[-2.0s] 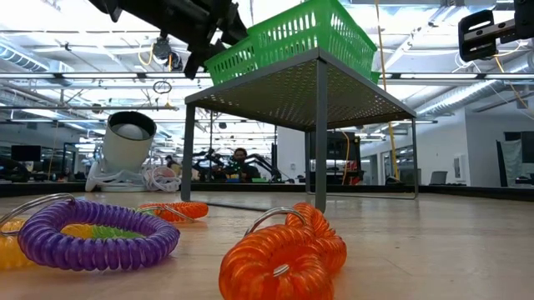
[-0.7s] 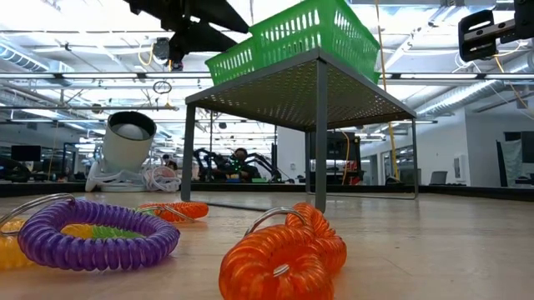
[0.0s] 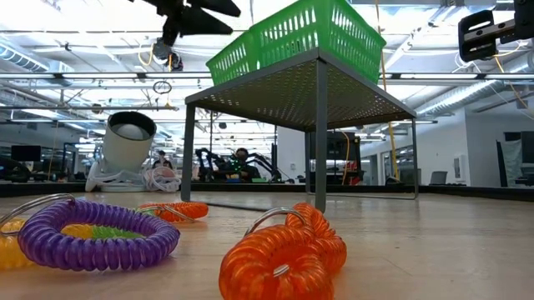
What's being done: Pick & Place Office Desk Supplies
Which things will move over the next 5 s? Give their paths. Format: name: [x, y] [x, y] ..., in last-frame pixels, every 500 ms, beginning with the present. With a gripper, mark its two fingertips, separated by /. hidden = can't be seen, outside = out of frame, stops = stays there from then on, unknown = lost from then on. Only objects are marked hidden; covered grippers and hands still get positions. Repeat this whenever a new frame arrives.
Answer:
yellow cord loop: hidden hidden hidden hidden hidden hidden [5, 182] [20, 188] [23, 204] [15, 217] hidden
robot's left gripper: [233, 28]/[241, 11] outside [21, 105]/outside outside outside outside outside [25, 198]/[18, 198] [55, 195]/[30, 191] [42, 198]/[3, 194] [57, 231]/[23, 239]

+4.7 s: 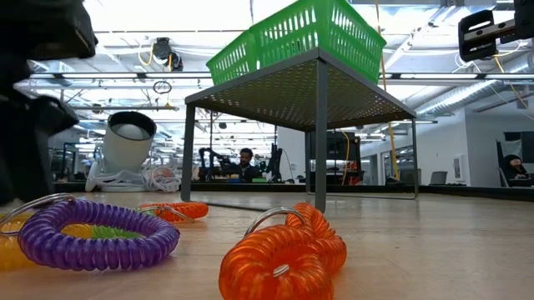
yellow cord loop: [15, 217] hidden hidden hidden [75, 160] [172, 84] hidden hidden [224, 33] [229, 35] hidden
robot's left gripper: [48, 208]/[5, 207] [50, 236]/[12, 247] [33, 247]/[2, 259] [70, 222]/[69, 222] [133, 107]/[133, 106] outside outside outside outside outside outside

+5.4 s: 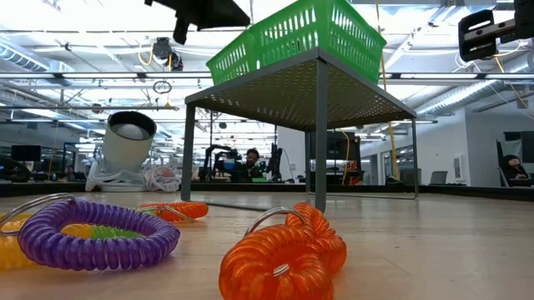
yellow cord loop: [15, 217] [15, 217] [15, 217] [15, 217] [15, 217] [15, 217] [15, 217] [15, 217] [25, 189] [61, 145] [143, 21]
robot's left gripper: [249, 20]/[250, 19] [258, 37]/[259, 35] outside [71, 40]/[41, 1] outside outside outside outside [4, 177]/[4, 177] [73, 97]/[73, 97] outside

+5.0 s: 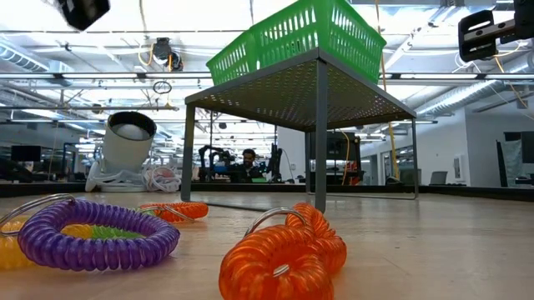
yellow cord loop: [143, 21] hidden hidden [249, 17] hidden hidden hidden hidden hidden hidden hidden
robot's left gripper: outside outside outside [256, 6]/[256, 6] [262, 45]/[262, 44] [262, 49]/[264, 47] [260, 55]/[262, 53] [252, 12]/[253, 10] outside outside outside

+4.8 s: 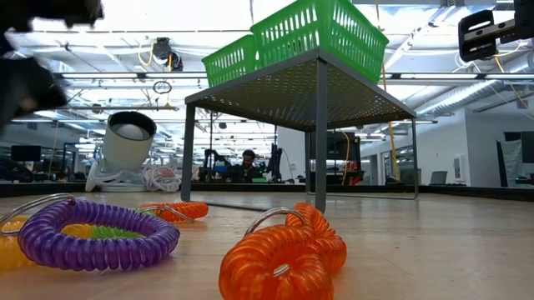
yellow cord loop: [12, 218] [12, 218] [12, 218] [12, 218] [12, 218] [12, 218] [12, 218] [39, 190] [96, 135] [175, 54] [190, 41]
robot's left gripper: outside outside outside outside outside outside outside [56, 206]/[56, 206] [137, 83]/[137, 83] outside outside

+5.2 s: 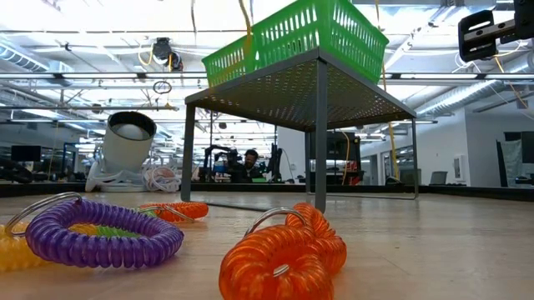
yellow cord loop: [223, 37] [252, 12] hidden hidden hidden hidden hidden hidden hidden hidden hidden
orange coil keychain: [173, 212] [173, 212] [173, 212] [173, 212] [173, 212] [173, 212] [173, 212] [173, 211] [145, 182] hidden hidden
robot's left gripper: outside outside [260, 10]/[260, 10] [260, 34]/[269, 27] outside [194, 42]/[190, 14] [188, 193]/[192, 196] [161, 227]/[160, 236] [150, 177]/[149, 178] outside outside

